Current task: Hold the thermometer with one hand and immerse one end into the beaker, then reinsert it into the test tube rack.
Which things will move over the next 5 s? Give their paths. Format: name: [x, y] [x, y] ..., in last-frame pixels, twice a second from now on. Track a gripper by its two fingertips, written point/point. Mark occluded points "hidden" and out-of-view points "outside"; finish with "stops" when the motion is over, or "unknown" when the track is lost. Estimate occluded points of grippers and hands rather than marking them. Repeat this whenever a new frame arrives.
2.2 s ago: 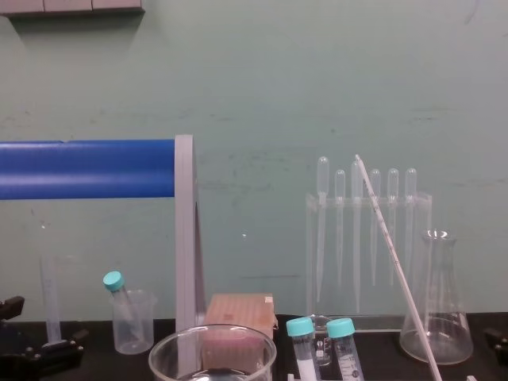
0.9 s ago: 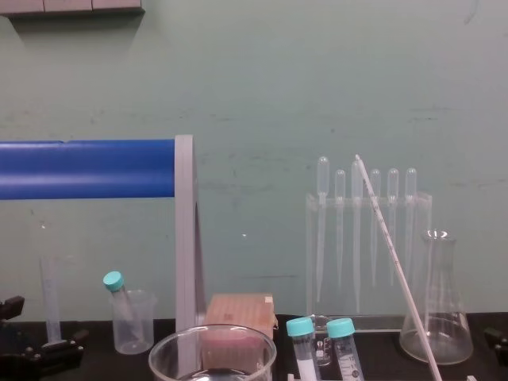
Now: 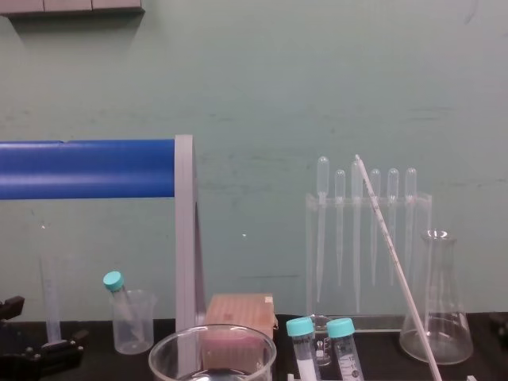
right gripper: [506, 334]/[492, 320] [461, 273]/[454, 264] [416, 211]/[415, 208] [371, 149]/[376, 152] [353, 184]/[361, 184] [340, 203]/[351, 203] [337, 212]/[348, 211] [335, 215]/[347, 214] [336, 214]/[347, 214] [344, 215]/[351, 215] [358, 216]/[361, 216]

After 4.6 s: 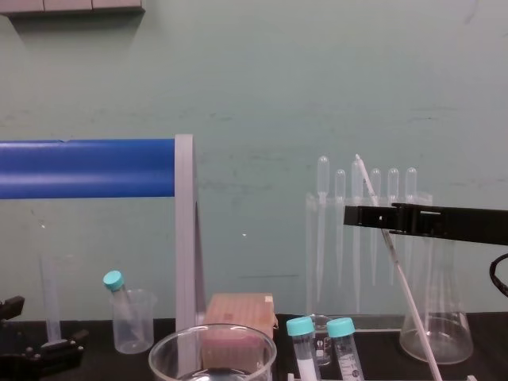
glass thermometer: [406, 292] [407, 292] [407, 292] [411, 269] [410, 180] [357, 148] [291, 131] [236, 138] [198, 181] [196, 218] [195, 243]
right gripper: [346, 215]/[352, 215] [360, 217]/[363, 217] [360, 217]/[363, 217] [367, 187]/[369, 188] [379, 81]/[382, 84] [330, 40]/[332, 42] [265, 15]/[267, 17] [208, 19]/[211, 22] [164, 67]/[168, 71] [158, 113]/[162, 116] [155, 142]/[159, 145]

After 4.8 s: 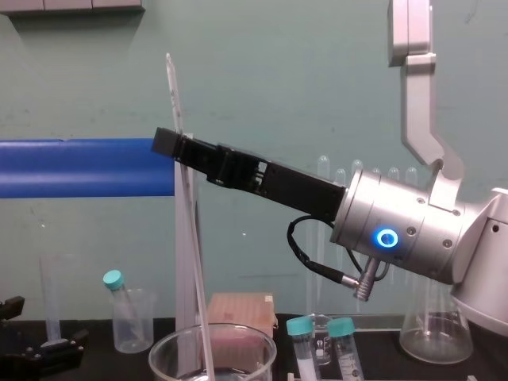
right gripper: [155, 140]/[159, 142] [156, 146]/[160, 148] [157, 151]/[161, 153] stops

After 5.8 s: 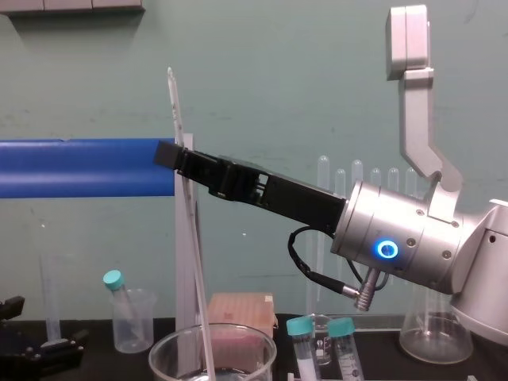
glass thermometer: [196, 250] [194, 248] [195, 218] [248, 135] [369, 105] [440, 149] [451, 195] [452, 233] [437, 259] [429, 275] [431, 281]
right gripper: [156, 152]/[160, 154] [156, 149]/[160, 151] [159, 112]/[163, 115] [220, 36]/[224, 37] [348, 0]/[351, 0] [419, 36]/[421, 38] [427, 85]/[429, 89] [423, 129]/[425, 133] [403, 161]/[406, 164] [395, 183]/[397, 185] [394, 190]/[396, 193]

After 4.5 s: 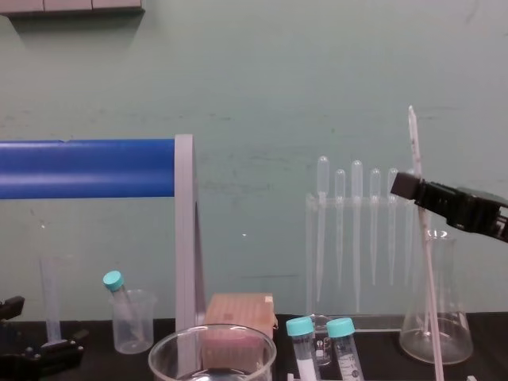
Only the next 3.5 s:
glass thermometer: [429, 275] [431, 281] [431, 281] [401, 291] stops
right gripper: [395, 183]/[397, 185] [394, 190]/[396, 193] [393, 190]/[396, 192] [381, 187]/[390, 189] [392, 181]/[399, 183] [403, 175]/[409, 178] [476, 266]/[486, 272] [469, 318]/[480, 329]

